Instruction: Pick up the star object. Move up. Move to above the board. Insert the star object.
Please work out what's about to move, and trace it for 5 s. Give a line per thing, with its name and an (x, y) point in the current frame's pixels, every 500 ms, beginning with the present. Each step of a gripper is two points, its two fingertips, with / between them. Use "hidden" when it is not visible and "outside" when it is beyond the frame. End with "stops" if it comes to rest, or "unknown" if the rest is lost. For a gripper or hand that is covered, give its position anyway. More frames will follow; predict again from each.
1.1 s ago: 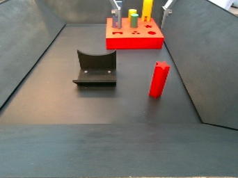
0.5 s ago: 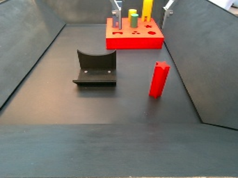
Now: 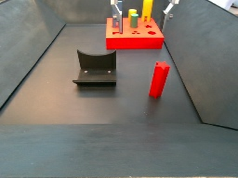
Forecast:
red star peg: (160, 80) (160, 80) (160, 80) (160, 80) (160, 80) (162, 80) (165, 78) (163, 75) (163, 66) (166, 44) (167, 21)
gripper: (123, 31)/(159, 31) (128, 36)/(162, 35) (150, 54)/(184, 52) (154, 68)/(186, 67) (153, 74)/(184, 73) (156, 77)/(175, 76) (157, 77)/(171, 76) (157, 74)/(171, 73) (158, 63)/(173, 62) (158, 44)/(174, 44) (159, 12)/(178, 13)

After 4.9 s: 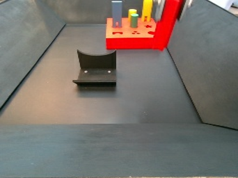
red star peg: (167, 23) (166, 10) hidden hidden hidden hidden hidden (147, 1) (150, 3) (150, 9) (150, 14)
gripper: (159, 19)/(177, 20) outside outside outside outside outside outside outside outside (146, 5)/(154, 4) (148, 11)/(155, 10)

